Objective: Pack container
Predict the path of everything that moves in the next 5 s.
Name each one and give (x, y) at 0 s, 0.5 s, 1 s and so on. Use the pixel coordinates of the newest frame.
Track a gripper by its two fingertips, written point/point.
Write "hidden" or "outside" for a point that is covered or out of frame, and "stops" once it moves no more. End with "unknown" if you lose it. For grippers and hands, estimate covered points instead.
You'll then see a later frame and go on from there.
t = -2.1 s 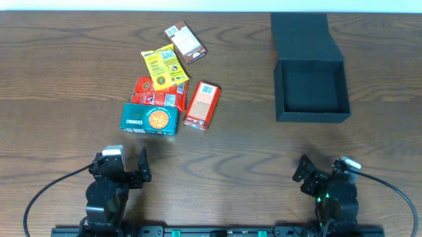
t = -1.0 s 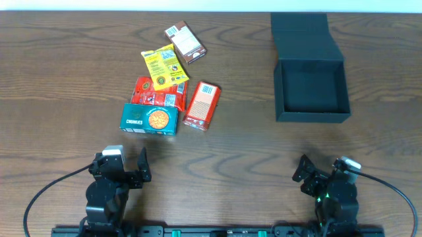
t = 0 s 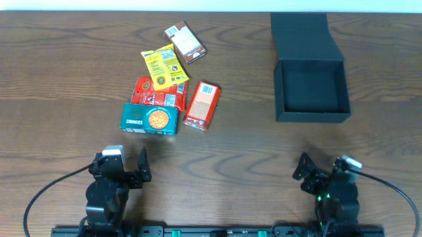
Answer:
dark green box with open lid: (309, 69) (309, 69) (309, 69) (309, 69) (304, 68) (279, 67) (256, 74) (254, 79) stops
robot's left gripper: (111, 150)/(144, 149) (111, 150)/(144, 149) (111, 150)/(143, 149) (110, 150)/(143, 149) (110, 150)/(144, 149) (110, 150)/(143, 149) (110, 150)/(143, 149) (110, 150)/(143, 149) (109, 146)/(142, 144) (123, 133)/(155, 137) (134, 130)/(162, 137)
robot's right gripper: (305, 153)/(332, 165) (303, 131)/(321, 133) (280, 86)/(312, 85) (269, 87)/(299, 89) (280, 100)/(283, 100) (245, 101)/(245, 101) (229, 108)/(229, 108) (220, 112)/(221, 112) (203, 117)/(232, 117) (235, 53)/(271, 50) (272, 50)/(312, 48)

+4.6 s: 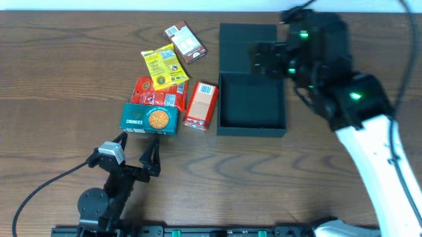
teal Chunkies cookie box: (149, 119) (149, 119) (149, 119) (149, 119) (149, 119) (149, 119) (149, 119) (149, 118) (150, 120) (150, 121) (162, 106)
robot's left gripper: (126, 133)/(156, 138) (139, 129)/(166, 137) (159, 95)/(187, 110) (194, 98)/(215, 118) (159, 121)/(187, 128) (136, 130)/(155, 106) (138, 134)/(149, 106) (144, 130)/(154, 103) (148, 132)/(158, 106) (146, 135)/(157, 114) (150, 109)/(168, 93)
robot's right gripper: (250, 48)/(288, 46) (272, 50)/(312, 48) (276, 55)/(316, 53) (289, 63)/(329, 63) (290, 63)/(331, 63) (290, 64)/(330, 64) (288, 66)/(328, 65) (288, 68)/(328, 67) (288, 68)/(328, 67) (288, 66)/(328, 66) (289, 65)/(330, 63)

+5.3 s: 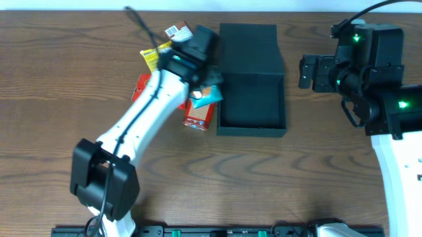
teal Chunkies cookie box: (196, 92) (236, 92) (243, 105) (249, 107) (248, 107) (247, 107) (238, 107) (235, 107) stops
robot's left gripper: (190, 81)/(214, 74) (227, 89)/(251, 91) (231, 102)/(257, 106) (238, 94)/(260, 97) (263, 102)/(263, 102) (266, 112)/(266, 112) (254, 114)/(254, 114) (251, 109)/(251, 109) (250, 96)/(250, 96) outside (185, 15)/(185, 14)
robot's right gripper: (299, 63)/(340, 64) (334, 66)/(376, 75) (352, 74)/(395, 86) (350, 76)/(393, 88) (361, 76)/(404, 91) (364, 76)/(406, 92) (362, 77)/(405, 92) (362, 77)/(405, 92) (362, 76)/(405, 92) (357, 74)/(398, 88) (356, 73)/(397, 88)

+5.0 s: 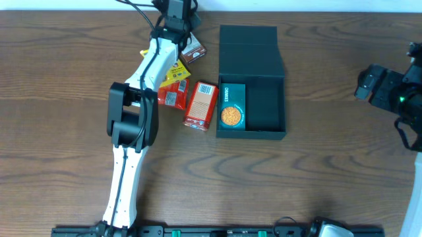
brown carton with white label: (185, 42) (186, 43) (186, 43) (186, 43) (184, 57) (182, 70) (182, 70) (181, 70) (183, 70) (185, 70) (187, 67)
yellow snack packet: (166, 65) (166, 65) (166, 65) (166, 65) (159, 67) (153, 70) (153, 70) (150, 70) stops
red snack packet: (161, 92) (161, 92) (161, 92) (161, 92) (158, 97) (154, 103) stops
robot's left gripper: (185, 15)/(185, 14) (184, 29)/(185, 28) (181, 40)/(181, 40) (179, 48)/(180, 48) (175, 62)/(175, 62) (174, 74)/(174, 74) (171, 72)/(195, 59) (165, 72)/(189, 59) (171, 70)/(196, 58) (172, 72)/(195, 63) (172, 73)/(192, 66)

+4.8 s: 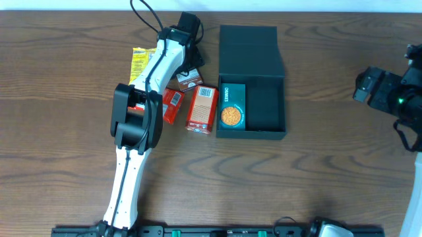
brown carton with white label: (185, 70) (191, 64) (222, 82) (256, 102) (263, 108) stops
robot's left gripper: (173, 72)/(194, 64) (171, 61)/(192, 54) (218, 82)/(240, 82) (251, 101)/(274, 104) (250, 97)/(282, 100) (176, 72)/(209, 71) (172, 93)/(204, 96) (175, 120)/(206, 119) (185, 117)/(214, 117) (186, 115)/(214, 116) (187, 112)/(215, 115)
robot's right gripper: (354, 76)/(394, 90) (369, 75)/(411, 91) (402, 85)/outside (397, 84)/outside (393, 84)/outside (391, 82)/outside (387, 80)/outside (378, 78)/(416, 95) (369, 79)/(406, 95) (366, 79)/(403, 94) (366, 80)/(399, 92)

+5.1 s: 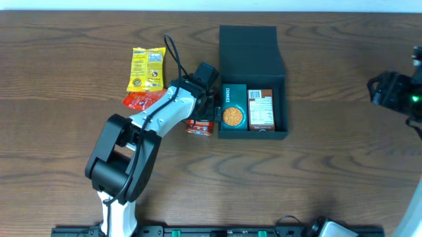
dark green box with open lid: (253, 83) (253, 83) (253, 83) (253, 83) (250, 83) (240, 81) (231, 80) (228, 79) (225, 79) stops
teal Chunkies cookie box: (235, 107) (235, 107) (235, 107) (235, 107) (233, 107) (222, 105) (213, 103) (210, 102) stops
brown carton with white label: (261, 110) (261, 110) (261, 110) (261, 110) (259, 110) (248, 108) (240, 107) (237, 106) stops
red carton with barcode: (202, 111) (202, 111) (200, 110) (196, 100) (201, 85) (210, 86) (216, 87) (214, 88) (211, 88) (211, 91) (211, 100)
robot's left gripper: (186, 114)/(215, 116) (186, 114)/(215, 117) (190, 114)/(211, 116) (182, 99)/(204, 100) (190, 85)/(213, 86) (206, 88)/(229, 90) (203, 90)/(226, 92) (201, 91)/(224, 93) (198, 91)/(221, 94) (198, 94)/(220, 96) (199, 101)/(221, 103)
robot's right gripper: (365, 81)/(381, 87) (313, 94)/(313, 94) (303, 95)/(303, 95) (294, 98)/(294, 98) (297, 103)/(297, 103) (271, 107)/(271, 107) (263, 100)/(263, 100) (258, 88)/(258, 88) (259, 89)/(259, 89) (312, 50)/(312, 50) (312, 59)/(312, 59)

